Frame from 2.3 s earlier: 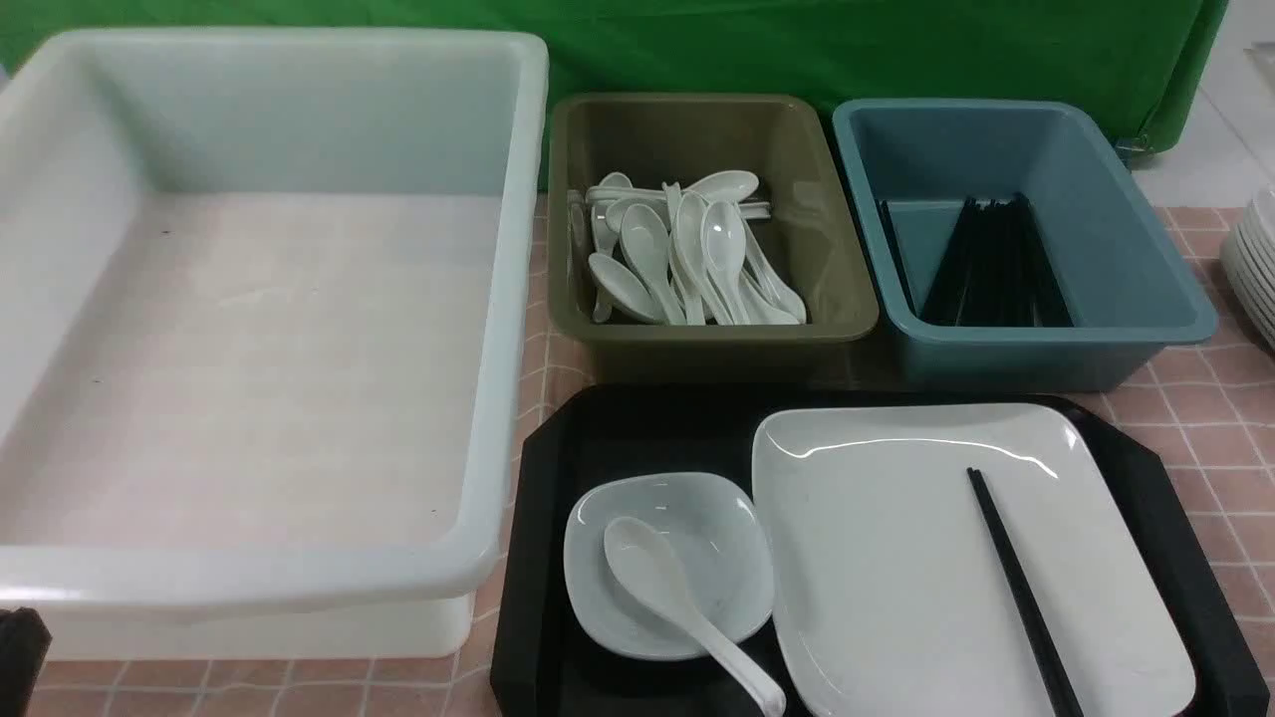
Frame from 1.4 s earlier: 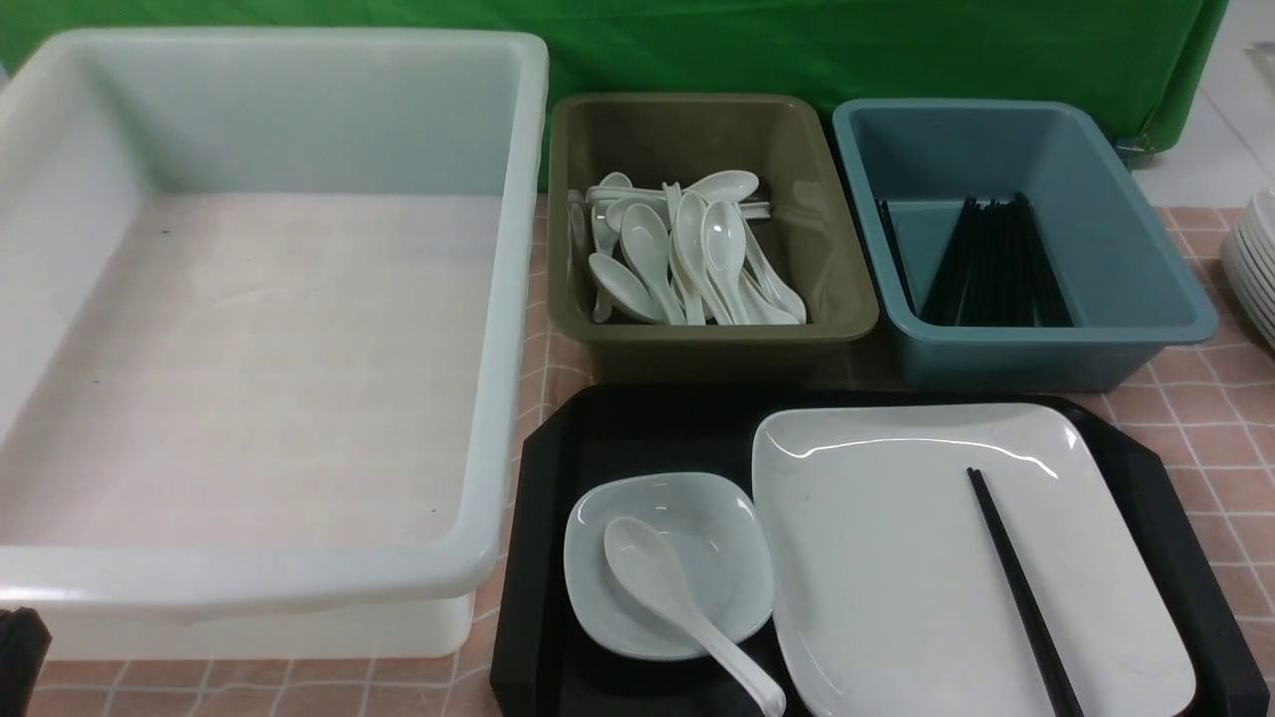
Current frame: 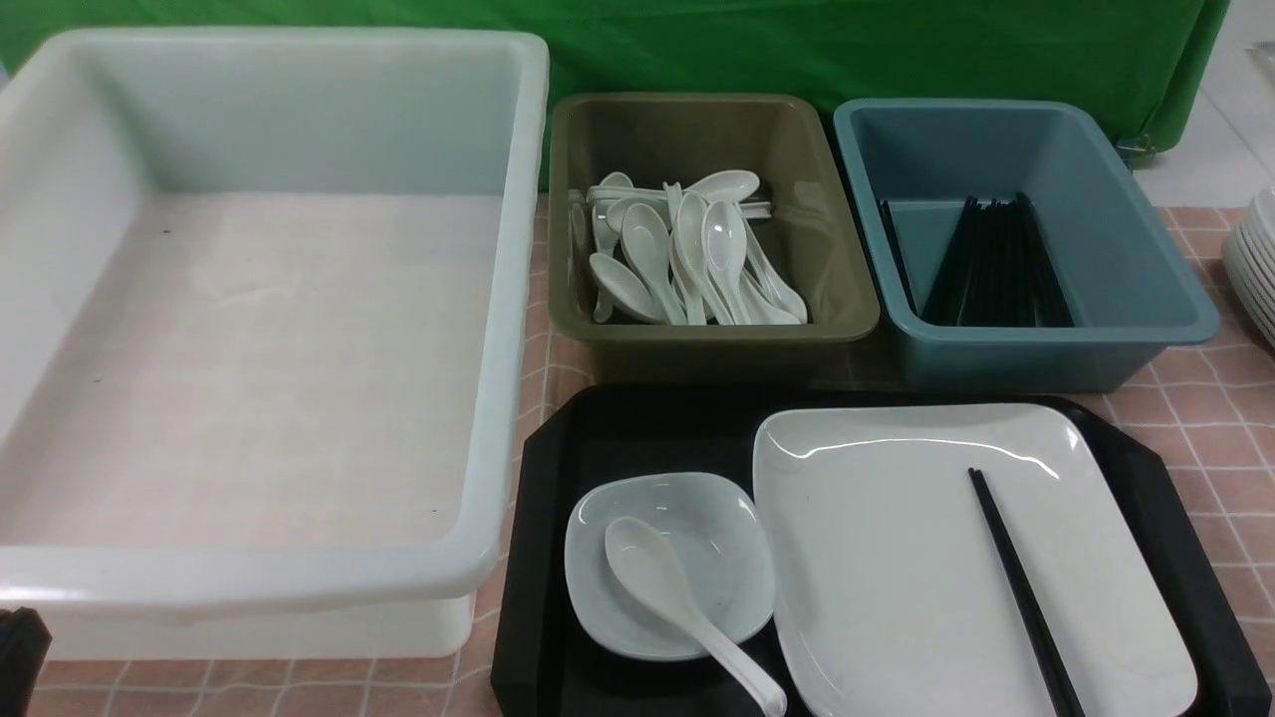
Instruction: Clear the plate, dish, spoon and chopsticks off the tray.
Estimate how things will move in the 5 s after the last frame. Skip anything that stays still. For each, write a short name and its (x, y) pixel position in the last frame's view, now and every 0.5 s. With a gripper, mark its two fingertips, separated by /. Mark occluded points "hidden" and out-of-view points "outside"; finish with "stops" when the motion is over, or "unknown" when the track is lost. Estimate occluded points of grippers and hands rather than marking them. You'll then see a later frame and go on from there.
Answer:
black chopsticks: (1030, 609) (1030, 609) (1030, 609) (1030, 609) (1032, 599) (1076, 508) (1096, 96) (1043, 182) (990, 269) stops
robot's left gripper: (17, 629)/(24, 629) (17, 629)/(24, 629) (17, 629)/(24, 629) (17, 629)/(24, 629) (17, 629)/(24, 629) (17, 629)/(24, 629) (17, 629)/(24, 629) (17, 629)/(24, 629) (17, 629)/(24, 629) (17, 628)/(23, 628) outside
robot's right gripper: outside outside (1124, 570)/(1169, 565) (998, 597)/(1049, 586) (1007, 602)/(1030, 597) (1045, 452)/(1072, 447) (1095, 26)/(1122, 25) (993, 189)/(1044, 193) (1206, 244)/(1212, 244) outside outside

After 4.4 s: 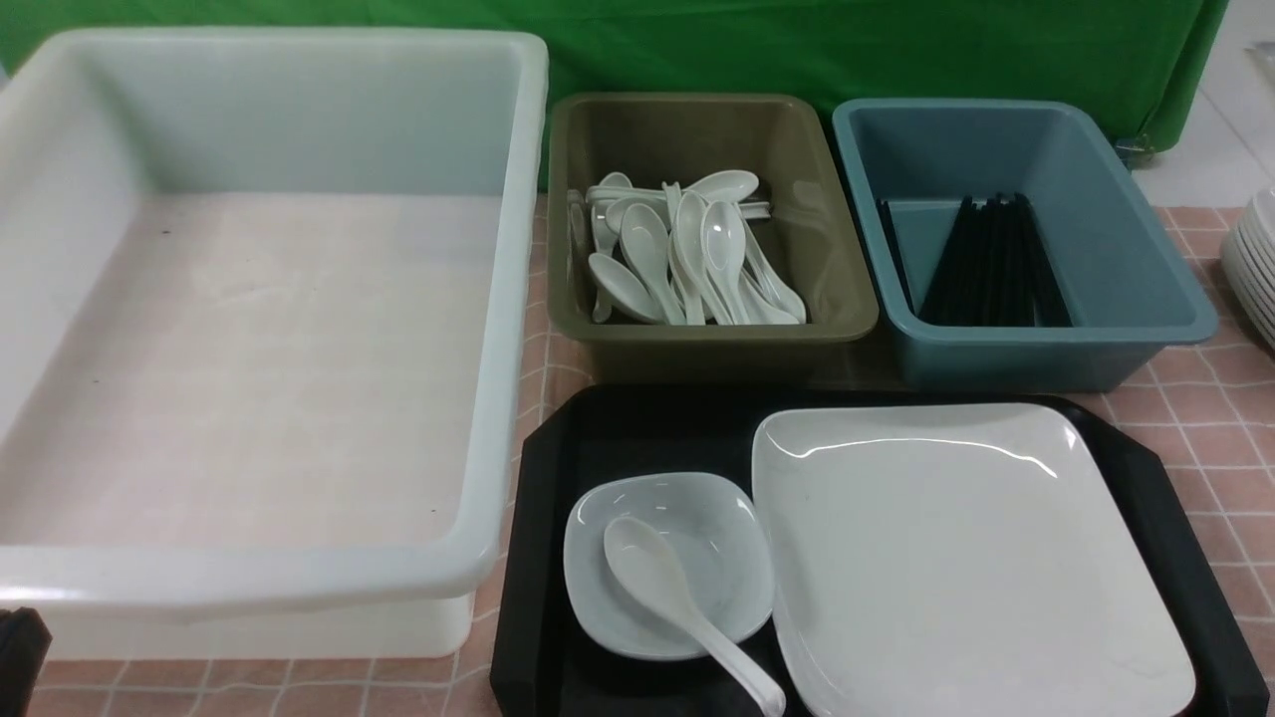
white soup spoon: (683, 605) (683, 605) (683, 605) (683, 605) (683, 605) (683, 605) (687, 611) (704, 587) (713, 570) stops
robot's left gripper: (17, 629)/(24, 629) outside outside (634, 221)/(640, 220) (740, 653)/(764, 662) (656, 622)/(737, 635) (638, 619)/(696, 626) (658, 595)/(724, 604) (670, 549)/(720, 588) (747, 639)/(748, 641) (723, 527)/(727, 594)

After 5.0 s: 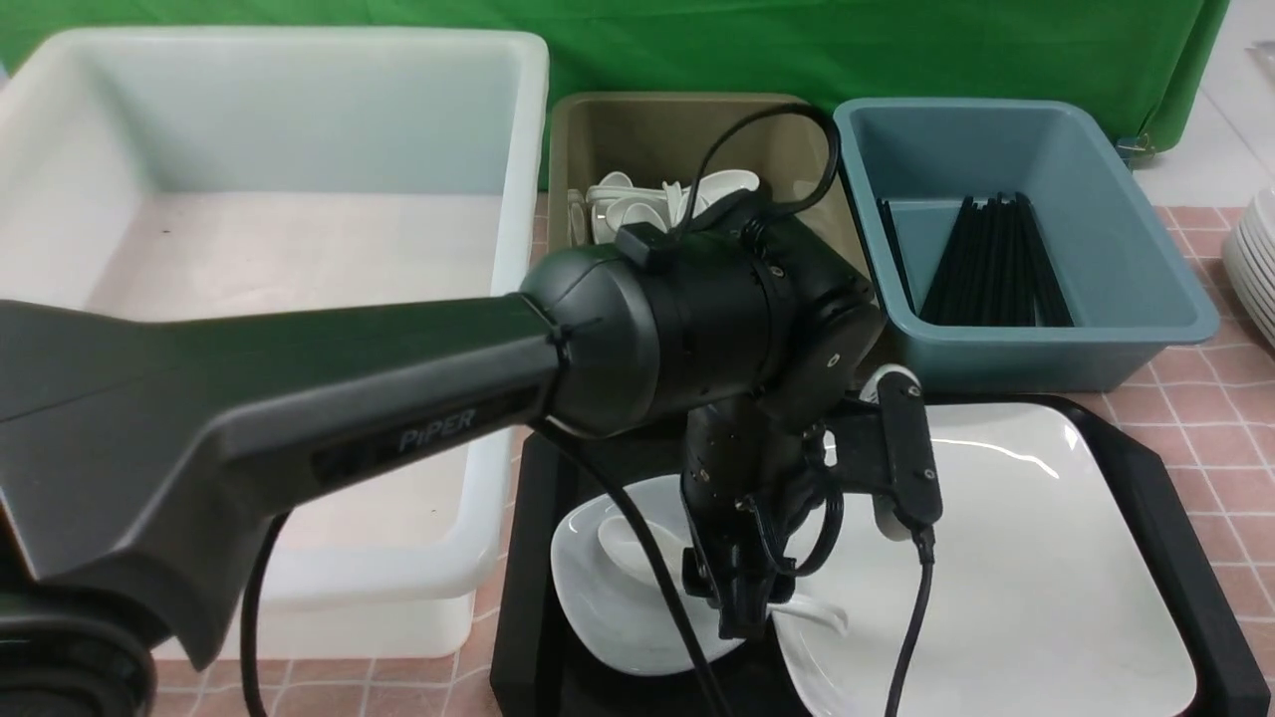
white soup spoon: (711, 574) (701, 583) (691, 592) (689, 590) (694, 576) (731, 444) (743, 119) (681, 218) (676, 300) hidden hidden
small white dish: (661, 576) (657, 587) (652, 598) (651, 599) (661, 598) (670, 597) stops
robot's left gripper: (730, 519)/(732, 593) (741, 532)/(735, 598) (693, 509)/(688, 564) (745, 544)/(751, 600) (717, 562)/(721, 629) (722, 504)/(726, 532) outside/(797, 2) (677, 113)/(727, 107) (691, 128)/(695, 128) (698, 480)/(707, 487) (721, 452)/(718, 508)

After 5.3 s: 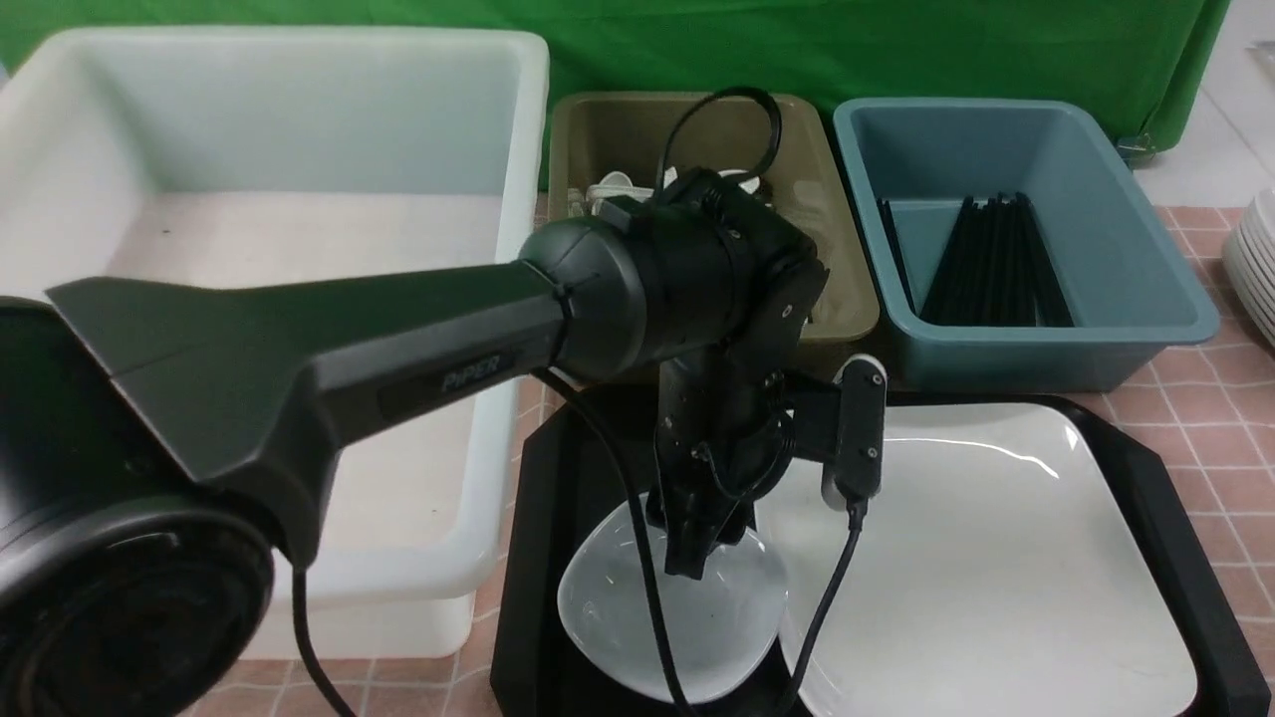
small white dish: (671, 597) (666, 607) (730, 502) (672, 305) (265, 197) (335, 370) (369, 428) (366, 443) stops
robot's left gripper: (710, 487)/(700, 539) (696, 518)/(688, 542) (731, 447)/(730, 451) (673, 16)/(675, 20) (154, 188)/(158, 186) (247, 368)/(250, 366) (284, 424)/(293, 420) (235, 432)/(297, 409) (190, 299)/(216, 290) (181, 196)/(181, 196) (684, 494)/(685, 494)

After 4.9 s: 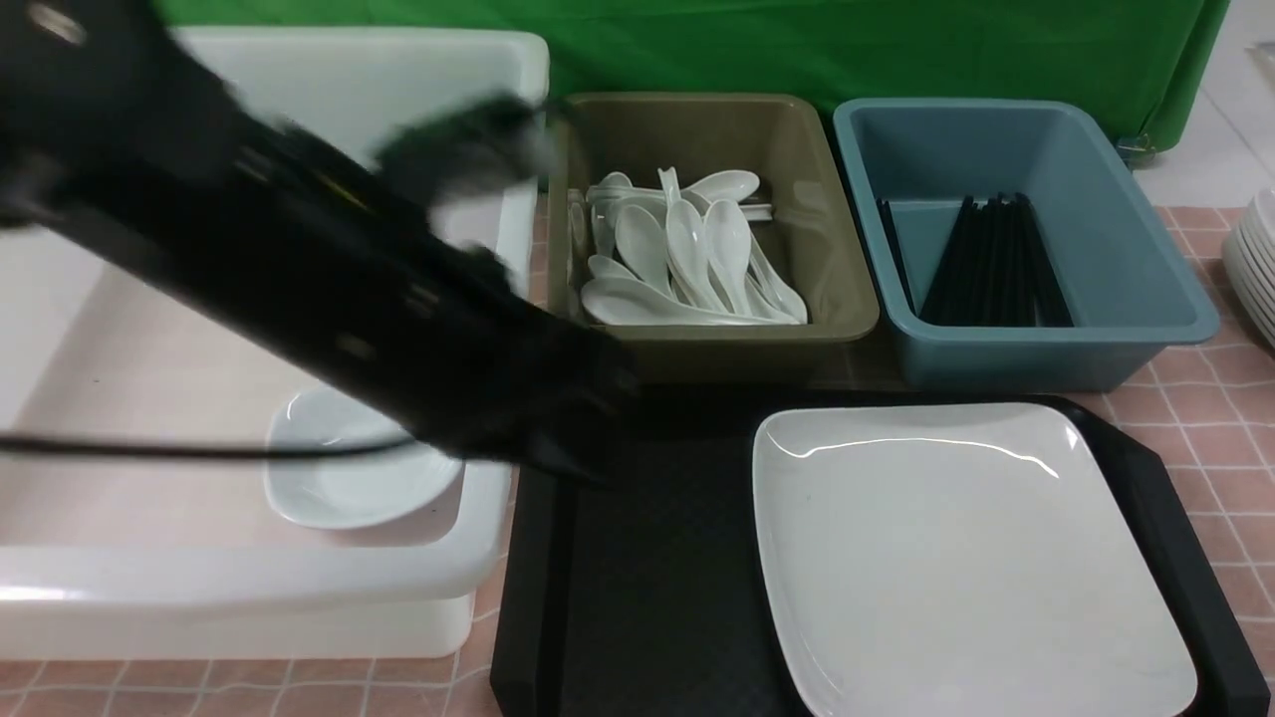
white square plate: (960, 566) (963, 565) (971, 564) (967, 567) (962, 570) (937, 530) (891, 375) (479, 115) (183, 49) (199, 145) (214, 224)
robot's left gripper: (602, 459)/(602, 459) (770, 595)/(805, 600) (784, 604)/(861, 599) (802, 599)/(846, 595) (780, 543)/(785, 543) (788, 444)/(792, 443) (753, 314)/(758, 313) (275, 42)/(279, 38) outside outside/(2, 78) (57, 182)/(61, 180)

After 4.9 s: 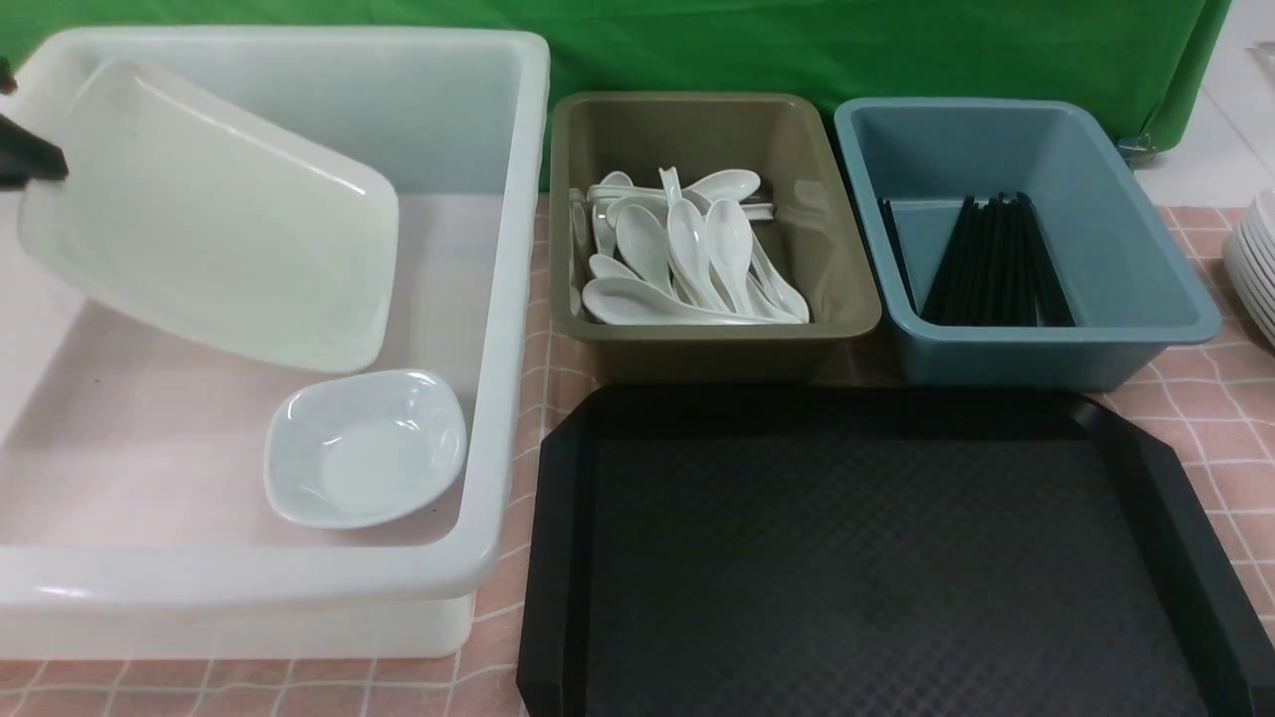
white square plate: (211, 215) (226, 260) (239, 299) stops
robot's left gripper: (51, 164)/(54, 162) (44, 196)/(55, 192) (25, 200)/(65, 192) outside outside outside outside outside (319, 222)/(319, 223) (164, 470)/(164, 470) (129, 526)/(130, 527)

